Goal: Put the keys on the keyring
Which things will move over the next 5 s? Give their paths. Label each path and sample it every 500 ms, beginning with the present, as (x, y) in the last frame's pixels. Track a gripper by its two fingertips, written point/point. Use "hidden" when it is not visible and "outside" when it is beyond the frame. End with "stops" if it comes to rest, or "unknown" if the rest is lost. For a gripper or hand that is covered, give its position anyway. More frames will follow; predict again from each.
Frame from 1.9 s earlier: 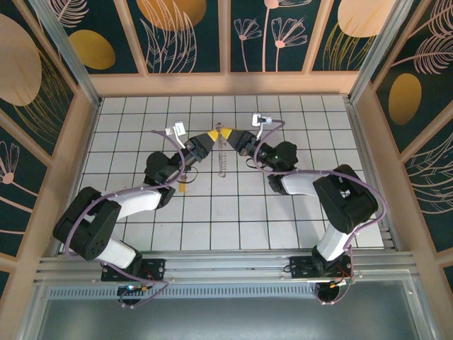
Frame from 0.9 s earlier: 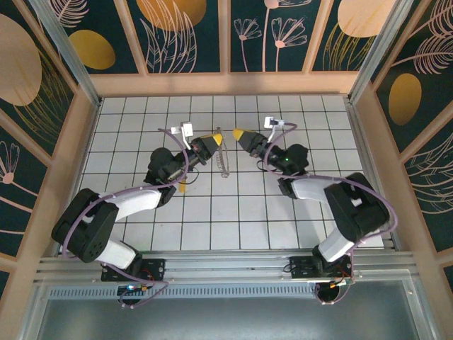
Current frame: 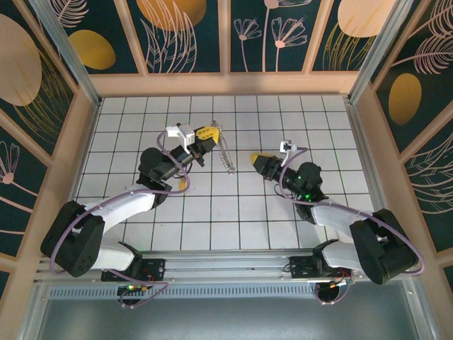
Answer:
large metal keyring with small rings: (224, 148) (217, 144) (216, 142) (207, 128) (198, 115) (194, 106) (196, 105) (197, 106) (199, 108) (208, 120) (221, 140)
key with yellow tag: (183, 184) (183, 184) (183, 184) (183, 184) (183, 184) (183, 184) (182, 185) (186, 187) (197, 190) (215, 192) (237, 193)
robot's left gripper: (218, 130)/(218, 130) (215, 126)/(215, 126) (213, 124)/(213, 124) (208, 115)/(208, 115) (195, 93)/(195, 94) (184, 84)/(184, 84) (184, 83)/(185, 83) (185, 83)/(185, 84) (186, 84)/(186, 84) (197, 92)/(197, 92) (225, 122)/(226, 123)
robot's right gripper: (252, 155)/(255, 154) (229, 175)/(232, 174) (218, 186)/(222, 185) (205, 192)/(209, 190) (188, 191)/(196, 187) (178, 180)/(186, 177) (179, 179)/(186, 178) (181, 178)/(186, 178) (193, 180)/(193, 180) (237, 185)/(237, 185) (259, 187)/(260, 187)

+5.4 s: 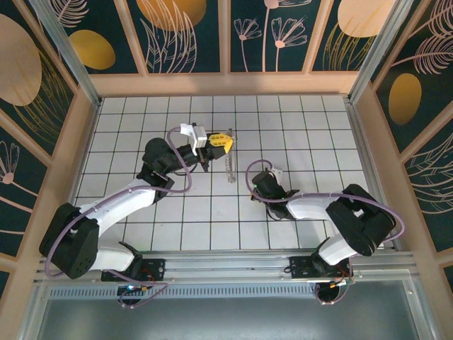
large metal keyring with small rings: (231, 156) (233, 164) (231, 164) (229, 162) (230, 165) (229, 165) (228, 164) (226, 159) (228, 163) (227, 160) (226, 159)
key with yellow tag: (255, 195) (257, 195) (258, 194) (258, 194) (258, 194) (258, 195) (258, 196) (258, 193) (260, 183) (263, 171) (260, 165)
robot's left gripper: (232, 140)/(232, 140) (231, 145)/(231, 145) (227, 146)/(227, 146) (226, 145)/(226, 146) (226, 146)/(226, 146) (226, 145)/(226, 145) (226, 145)/(226, 145) (226, 145)/(226, 145) (226, 145)/(226, 145) (224, 141)/(224, 141) (221, 138)/(221, 138)
robot's right gripper: (262, 188)/(262, 188) (264, 189)/(265, 190) (268, 187)/(272, 188) (266, 189)/(270, 191) (264, 190)/(268, 191) (264, 189)/(267, 190) (265, 189)/(265, 189) (264, 183)/(264, 183) (263, 175)/(263, 175) (266, 162)/(266, 162) (265, 158)/(265, 158)

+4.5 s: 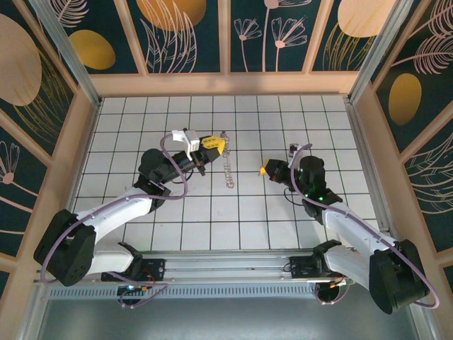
large metal keyring with small rings: (227, 160) (226, 159) (228, 158) (230, 160) (233, 165) stops
key with yellow tag: (263, 171) (260, 165) (257, 156) (255, 149) (251, 151) (246, 154) (240, 157) stops
robot's left gripper: (224, 141)/(224, 141) (221, 138)/(221, 138) (220, 137)/(221, 137) (226, 143)/(226, 143) (230, 149)/(231, 150) stops
robot's right gripper: (266, 162)/(266, 162) (265, 158)/(265, 158) (265, 149)/(265, 149) (258, 140)/(258, 140) (256, 140)/(256, 140) (248, 146)/(248, 146) (241, 148)/(241, 148) stops

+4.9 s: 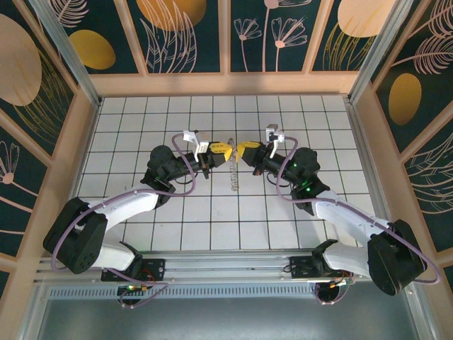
large metal keyring with small rings: (233, 165) (231, 164) (233, 166) (232, 164) (234, 164) (237, 163) (239, 161) (240, 158) (241, 151) (242, 145) (239, 141)
key with yellow tag: (238, 154) (236, 154) (238, 155) (236, 156) (239, 157) (241, 155) (243, 153) (245, 151) (246, 144) (247, 138) (246, 133)
robot's left gripper: (231, 148)/(231, 149) (231, 148)/(231, 148) (231, 148)/(231, 148) (231, 146)/(231, 146) (233, 147)/(233, 147) (236, 144)/(236, 144) (237, 143)/(237, 143) (238, 142)/(238, 142) (238, 141)/(238, 141) (230, 124)/(235, 130) (220, 105)/(227, 112)
robot's right gripper: (239, 145)/(239, 145) (238, 146)/(238, 145) (238, 148)/(239, 147) (244, 151)/(247, 148) (248, 147)/(254, 143) (245, 146)/(250, 140) (244, 144)/(247, 140) (242, 143)/(243, 141) (243, 141)/(243, 141) (247, 131)/(247, 131) (245, 121)/(245, 121)

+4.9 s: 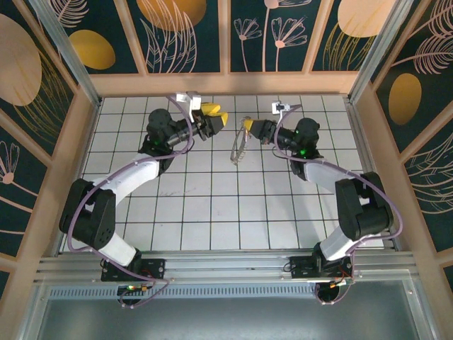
robot's left gripper: (220, 107)/(227, 114) (224, 109)/(230, 115) (230, 117)/(233, 122) (231, 119)/(233, 122) (233, 122)/(235, 125) (236, 125)/(236, 126) stops
robot's right gripper: (246, 122)/(246, 122) (241, 123)/(241, 123) (240, 125)/(240, 125) (240, 125)/(240, 125) (239, 124)/(239, 124) (239, 125)/(239, 125) (239, 125)/(239, 124) (243, 132)/(244, 131) stops

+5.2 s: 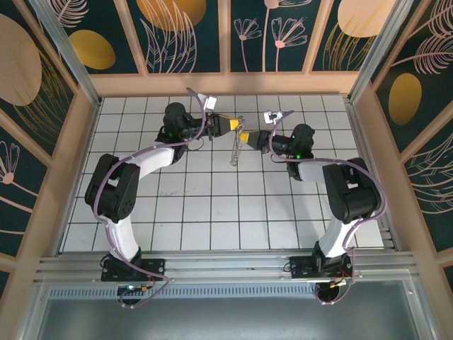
large metal keyring with small rings: (238, 141) (237, 141) (235, 143) (234, 143) (233, 141) (231, 141) (226, 140) (224, 138) (230, 140) stops
key with yellow tag: (241, 135) (241, 133) (239, 134) (238, 134) (237, 133) (237, 131) (233, 131) (233, 131) (236, 131) stops
robot's right gripper: (241, 135)/(241, 135) (254, 136)/(255, 136) (259, 121)/(260, 122) (252, 124)/(253, 125) (241, 125)/(241, 125) (239, 125)/(239, 125) (238, 126)/(238, 126) (234, 126)/(234, 126) (247, 132)/(247, 133) (240, 117)/(242, 116) (237, 118)/(239, 117)

